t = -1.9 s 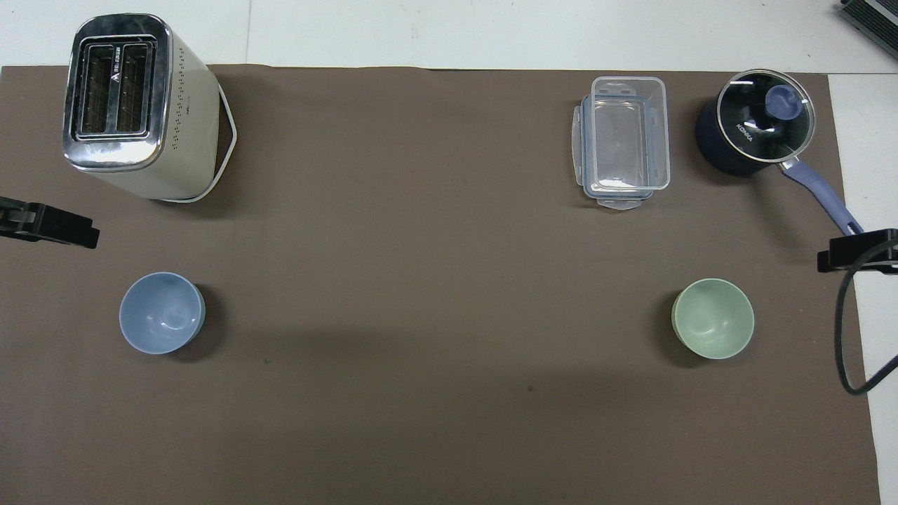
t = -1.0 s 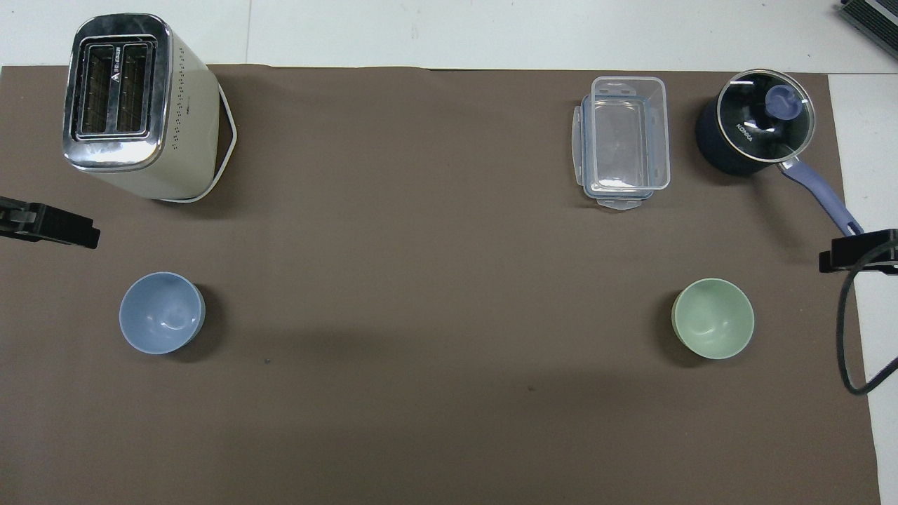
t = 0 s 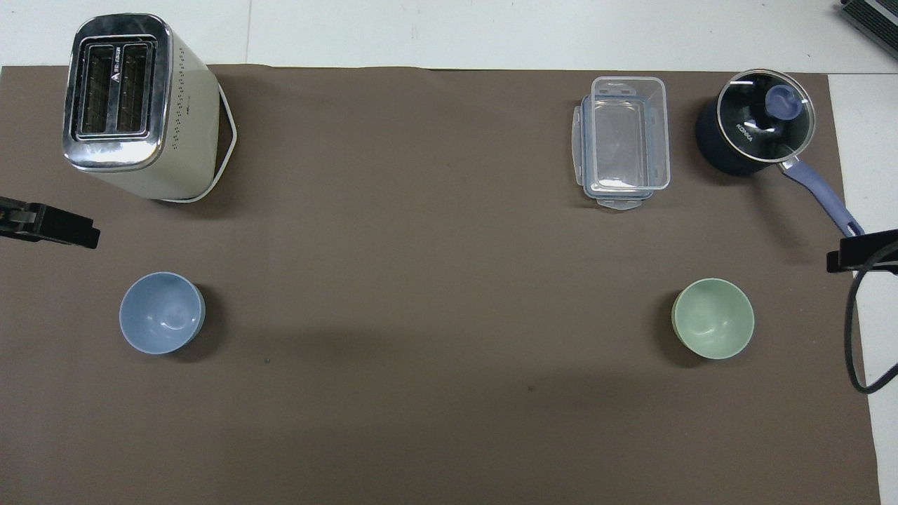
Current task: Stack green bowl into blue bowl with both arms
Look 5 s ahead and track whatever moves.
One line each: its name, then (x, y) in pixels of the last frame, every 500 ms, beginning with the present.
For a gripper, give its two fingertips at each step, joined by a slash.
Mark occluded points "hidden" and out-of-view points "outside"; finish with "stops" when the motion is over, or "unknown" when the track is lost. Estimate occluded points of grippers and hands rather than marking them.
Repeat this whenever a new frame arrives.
robot's left gripper: (83, 234)/(2, 224) (83, 234)/(3, 224) (84, 234)/(4, 224) (86, 235)/(6, 224) (86, 234)/(5, 223) (86, 234)/(6, 224) (97, 248)/(25, 241) (98, 271)/(33, 266) (110, 288)/(51, 283) (111, 293)/(56, 289) (120, 304)/(73, 299)

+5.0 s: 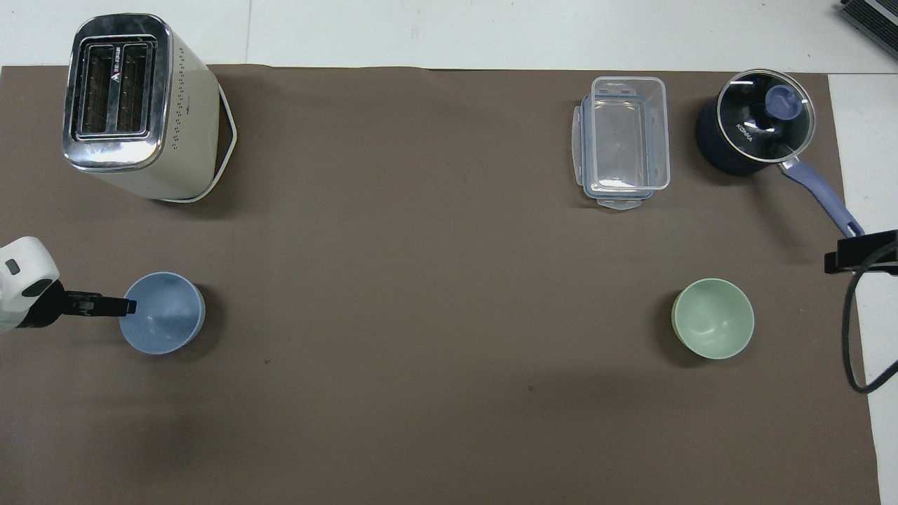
blue bowl: (161, 313) (161, 313) (167, 316) (205, 310) (324, 312) (435, 325) (461, 337) stops
robot's left gripper: (122, 304)/(77, 299) (136, 311)/(106, 309) (128, 312)/(126, 312) (154, 300)/(152, 299) (285, 305)/(282, 305) (397, 321)/(395, 321) (425, 335)/(422, 335) (421, 335)/(417, 335) (434, 328)/(392, 328) (348, 298)/(292, 295) (231, 255)/(164, 247)
robot's right gripper: outside/(833, 263) outside/(833, 263) outside/(835, 264) outside/(837, 265) outside/(841, 266) outside/(849, 269) outside/(851, 271) outside/(841, 271) (885, 288)/(814, 279) (842, 305)/(780, 300) (809, 302)/(756, 303)

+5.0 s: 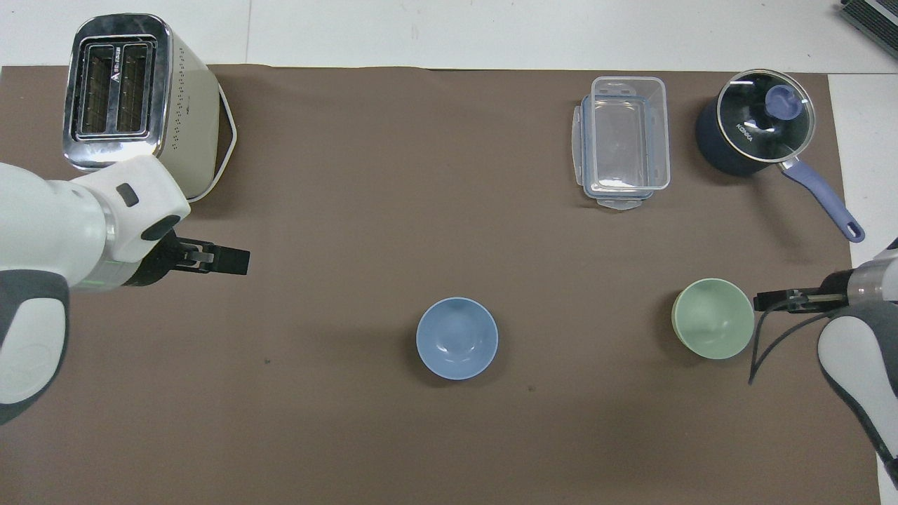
green bowl: (713, 318) (713, 318) (713, 318) (717, 317) (735, 301) (743, 282) (667, 280) (554, 291) (475, 316) (460, 329) (458, 332)
robot's left gripper: (236, 258)/(169, 250) (156, 210)/(82, 204) (129, 206)/(53, 198) (118, 206)/(42, 197) (117, 208)/(42, 199) (117, 214)/(42, 205) (110, 215)/(33, 205) stops
robot's right gripper: (812, 302)/(758, 303) (788, 305)/(737, 307) (775, 310)/(727, 313) (749, 316)/(738, 317) (769, 294)/(767, 295) (791, 276)/(788, 277) (705, 274)/(702, 274) (597, 291)/(594, 291) (518, 318)/(515, 317) (501, 332)/(499, 332) (498, 333)/(495, 333)

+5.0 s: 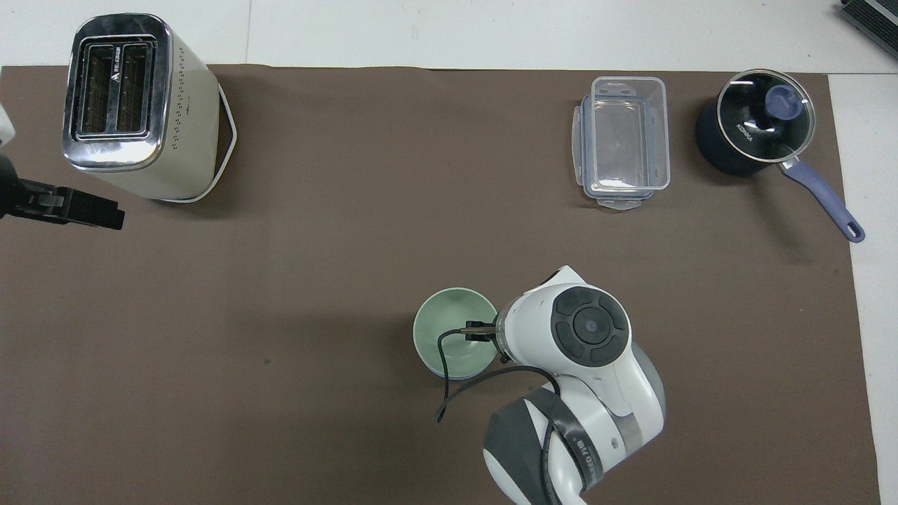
robot's right gripper: (498, 333)/(495, 333) (494, 339)/(492, 339) (494, 339)/(492, 339) (496, 339)/(492, 339) (496, 340)/(492, 339) (499, 340)/(489, 339) (507, 334)/(479, 334) (550, 289)/(495, 284) (599, 257)/(540, 251) (638, 253)/(573, 242) (695, 247)/(624, 230)

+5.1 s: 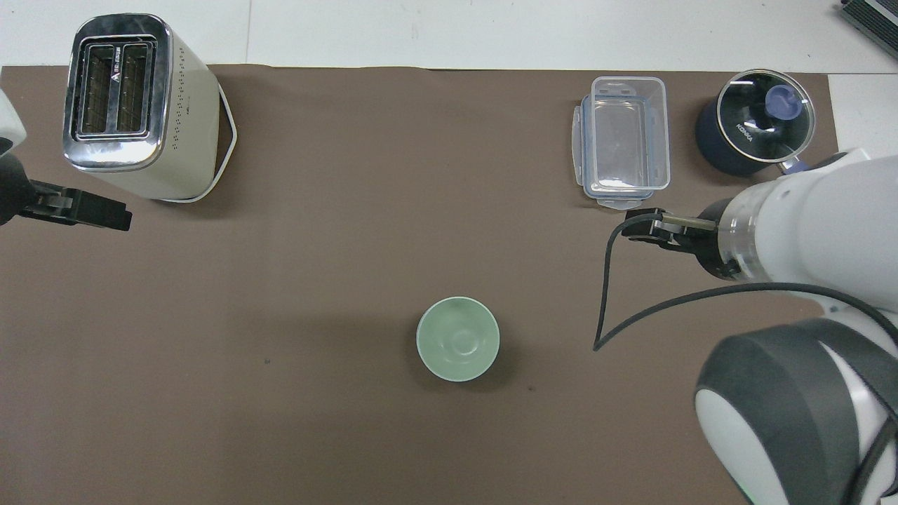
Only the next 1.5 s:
robot's right gripper: (708, 250)/(636, 232) (821, 264)/(742, 234) outside/(834, 253) outside/(816, 258)

